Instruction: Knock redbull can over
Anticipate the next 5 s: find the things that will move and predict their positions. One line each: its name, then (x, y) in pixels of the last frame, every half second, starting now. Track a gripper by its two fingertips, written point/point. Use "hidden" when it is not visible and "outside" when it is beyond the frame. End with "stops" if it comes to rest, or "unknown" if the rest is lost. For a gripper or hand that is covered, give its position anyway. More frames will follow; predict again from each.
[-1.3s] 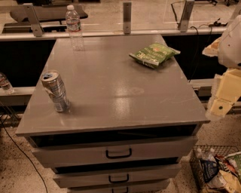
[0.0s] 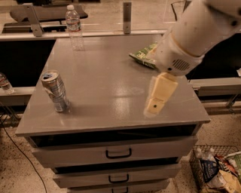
silver and blue Red Bull can: (55, 91) (55, 91) (55, 91) (55, 91) (55, 91) (55, 91) (55, 91) (61, 86) (70, 74) (76, 71) (80, 79)
robot gripper: (149, 114)/(148, 55) (131, 117)/(133, 60) (128, 118)/(131, 61) (101, 122)/(108, 68) (70, 122)/(80, 71) (52, 119)/(66, 71) (39, 112)/(55, 75) (46, 97)/(56, 77) (57, 81)/(65, 69) (66, 81)/(71, 68) (75, 93)/(76, 78)

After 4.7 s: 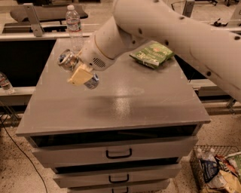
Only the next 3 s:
silver and blue Red Bull can: (78, 69) (81, 81) (82, 89) (82, 93) (83, 98) (84, 101) (84, 101)
robot gripper: (69, 81)/(73, 68) (76, 95)/(78, 80) (80, 103)/(81, 87) (78, 109)/(80, 92) (79, 116)/(81, 82) (82, 118)/(84, 69) (88, 109)/(91, 59)

